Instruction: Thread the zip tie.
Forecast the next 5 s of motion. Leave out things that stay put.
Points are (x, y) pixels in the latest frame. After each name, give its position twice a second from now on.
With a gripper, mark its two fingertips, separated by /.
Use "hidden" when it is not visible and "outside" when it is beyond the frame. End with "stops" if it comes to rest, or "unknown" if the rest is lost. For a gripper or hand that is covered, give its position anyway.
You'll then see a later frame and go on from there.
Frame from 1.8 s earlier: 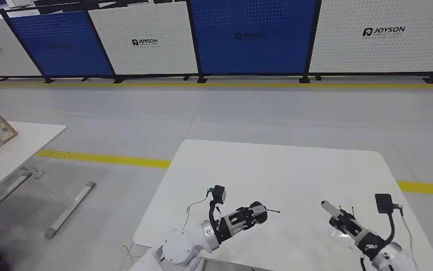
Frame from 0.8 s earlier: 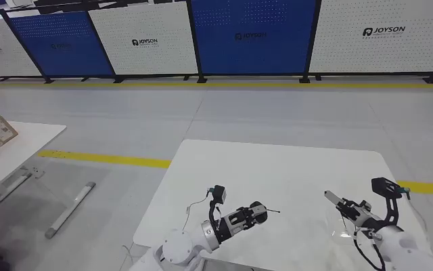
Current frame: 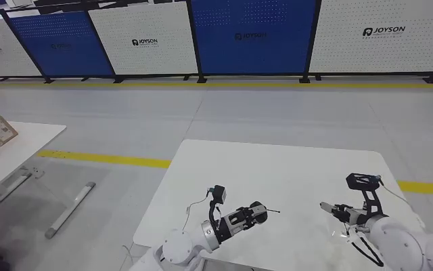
robot's right gripper: (320, 205)/(364, 211) (321, 204)/(365, 210) (323, 203)/(371, 209) (323, 203)/(371, 209) (334, 205)/(381, 215) (334, 205)/(380, 215) (328, 209)/(370, 214) (328, 210)/(369, 213) (324, 214)/(365, 214) (322, 213)/(362, 213) (329, 217)/(361, 217)

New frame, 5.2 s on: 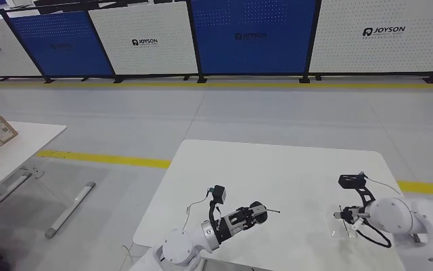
black zip tie: (344, 221) (344, 221) (344, 221) (343, 221) (343, 221) (341, 221) (343, 216) (346, 210) (345, 205) (334, 213) (334, 213)
robot's right gripper: (333, 216)/(356, 216) (332, 216)/(350, 217) (331, 218)/(346, 219) (334, 220)/(345, 221) (339, 221)/(339, 221) (340, 221)/(340, 221) (344, 212)/(344, 212) (344, 211)/(344, 211) (344, 203)/(344, 203) (333, 211)/(333, 211) (333, 211)/(333, 211)

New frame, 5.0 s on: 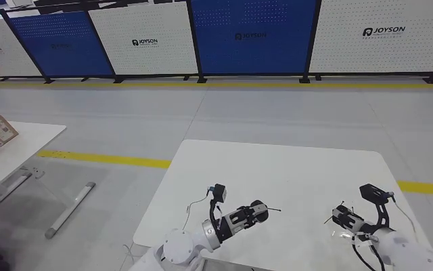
black zip tie: (265, 208) (278, 218) stops
black zip tie: (334, 213) (334, 213) (334, 212) (334, 210) (330, 212) (328, 215) (329, 218) (329, 218) (316, 217) stops
robot's left gripper: (268, 204)/(268, 204) (283, 215)/(283, 215) stops
robot's right gripper: (333, 211)/(333, 211) (333, 211)/(333, 211) (333, 211)/(333, 211) (333, 211)/(333, 211) (326, 211)/(326, 211) (327, 209)/(327, 209) (327, 214)/(327, 214) (326, 214)/(326, 214) (314, 214)/(314, 214) stops

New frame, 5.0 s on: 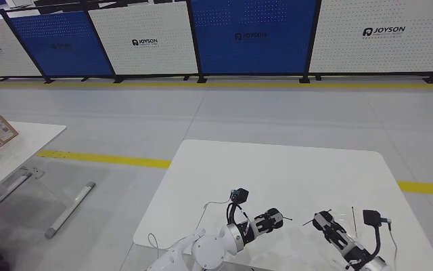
black zip tie: (317, 217) (313, 220) (316, 221) (313, 218) (309, 217) stops
robot's right gripper: (314, 214)/(315, 214) (312, 213)/(312, 213) (315, 218)/(315, 218) (311, 212)/(311, 212) (309, 212)/(309, 212) (304, 211)/(304, 211) stops

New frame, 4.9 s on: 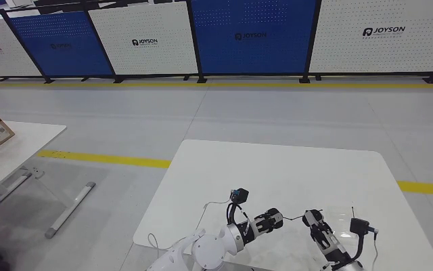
black zip tie: (307, 215) (305, 215) (303, 215) (303, 214) (304, 213) (310, 214) (316, 215) (314, 215) (311, 215) (308, 215) (306, 216)
robot's right gripper: (306, 210)/(306, 210) (305, 211)/(305, 211) (302, 211)/(302, 211) (299, 208)/(299, 208) (304, 209)/(304, 209) (303, 210)/(303, 210) (317, 212)/(317, 212) (310, 210)/(310, 210) (311, 211)/(312, 211) (306, 211)/(307, 211) (305, 211)/(305, 211)

